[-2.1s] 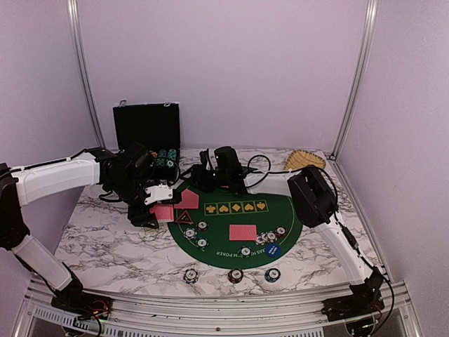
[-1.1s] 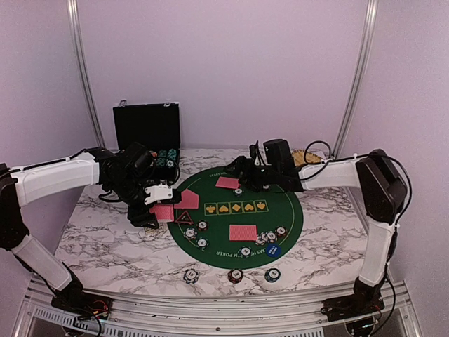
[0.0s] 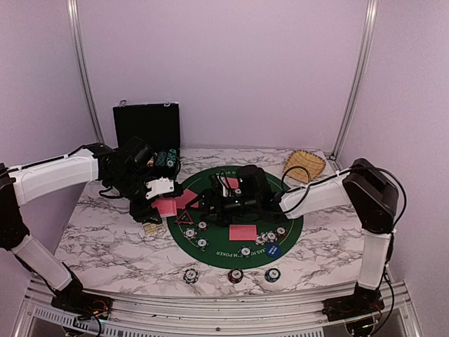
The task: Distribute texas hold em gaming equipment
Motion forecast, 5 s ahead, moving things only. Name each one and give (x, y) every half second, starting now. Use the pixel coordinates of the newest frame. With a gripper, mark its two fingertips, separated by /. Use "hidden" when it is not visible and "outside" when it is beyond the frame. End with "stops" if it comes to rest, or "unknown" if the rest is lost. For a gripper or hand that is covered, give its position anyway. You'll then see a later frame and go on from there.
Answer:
red-backed playing card: (164, 206) (165, 206) (165, 206) (165, 207) (166, 207) (168, 207) (171, 207) (175, 207) (182, 205) (192, 199) (209, 187)
robot's right gripper: (187, 207)/(200, 218) (176, 205)/(186, 217) (166, 206)/(176, 218) (158, 207)/(167, 220) (160, 206)/(168, 218) (169, 206)/(175, 214) (174, 205)/(177, 211) (179, 207)/(181, 210) (187, 203)/(188, 204) (196, 201)/(196, 201) (225, 167)/(225, 167)

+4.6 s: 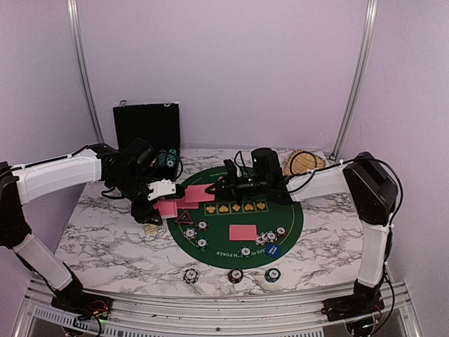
red-backed playing card: (200, 193) (212, 185) (225, 177) (232, 174) (231, 178) stops
robot's right gripper: (207, 191)/(207, 191) (230, 160)/(230, 160) (235, 169)/(235, 169) (235, 170)/(239, 173) (236, 159)/(247, 166) (221, 167)/(235, 176) (196, 205)/(207, 216) (182, 206)/(191, 218) (174, 205)/(183, 218) (169, 208)/(178, 221) (163, 206)/(171, 220)

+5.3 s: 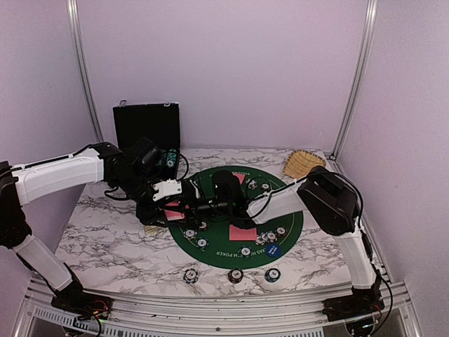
red-backed playing card: (172, 209) (174, 211) (175, 211) (175, 211) (175, 211) (176, 211) (177, 211) (190, 214) (217, 221) (238, 231) (240, 238)
robot's right gripper: (161, 207)/(169, 221) (173, 206)/(180, 217) (177, 206)/(181, 215) (181, 207)/(185, 214) (182, 209)/(185, 215) (183, 210)/(185, 213) (186, 212)/(186, 212) (201, 210)/(201, 210) (235, 216)/(235, 216) (248, 233)/(248, 233) (251, 232)/(256, 236)

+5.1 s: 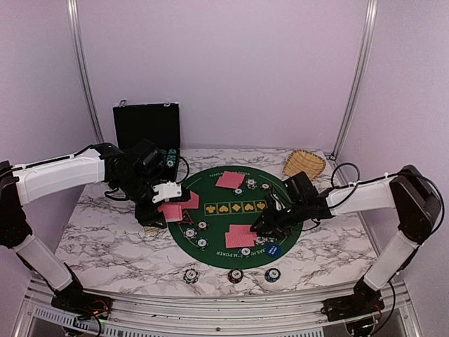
robot's right gripper: (251, 229)/(258, 234) (226, 212)/(240, 223) (187, 208)/(199, 221) (175, 211)/(186, 226) (165, 211)/(175, 226) (158, 211)/(166, 226) (167, 211)/(175, 223) (174, 211)/(181, 222) (180, 210)/(185, 219) (182, 210)/(184, 215) (184, 209)/(186, 212)

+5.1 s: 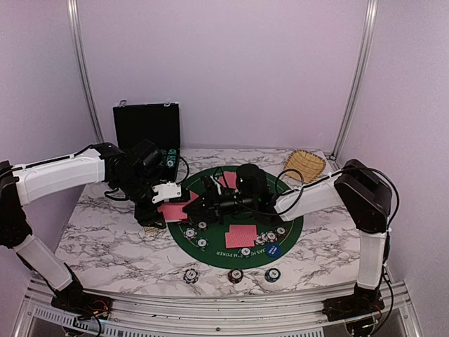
red-backed card deck: (170, 213) (170, 213) (170, 213) (164, 212) (161, 214) stops
red-backed black-suit playing card: (175, 211) (177, 211) (181, 211) (208, 185) (220, 179) hidden hidden hidden hidden (216, 211) (215, 211)
robot's left gripper: (163, 210)/(164, 228) (163, 210)/(164, 228) (163, 209)/(164, 227) (157, 209)/(159, 227) (153, 211)/(155, 229) stops
robot's right gripper: (184, 209)/(185, 212) (183, 212)/(184, 214) (192, 210)/(192, 211) (220, 190)/(220, 191) (228, 176)/(228, 176) (224, 192)/(224, 192) (219, 203)/(219, 203) (219, 223)/(223, 209) (221, 214)/(229, 199) (222, 220)/(232, 207) (220, 220)/(231, 208)

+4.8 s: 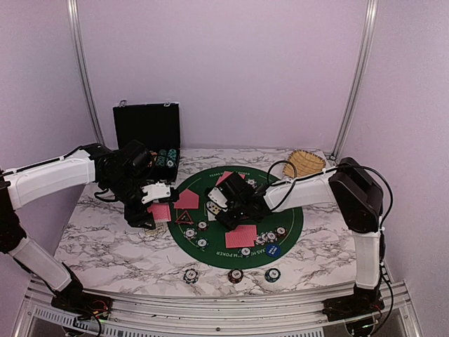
robot's right gripper: (221, 221)/(231, 208) (217, 217)/(228, 205) (215, 216)/(229, 203) (217, 180)/(239, 181) (196, 194)/(212, 203) (178, 204)/(190, 217) (172, 202)/(182, 216) (161, 205)/(171, 219) (154, 203)/(163, 218) (161, 202)/(169, 216) (169, 202)/(175, 213)

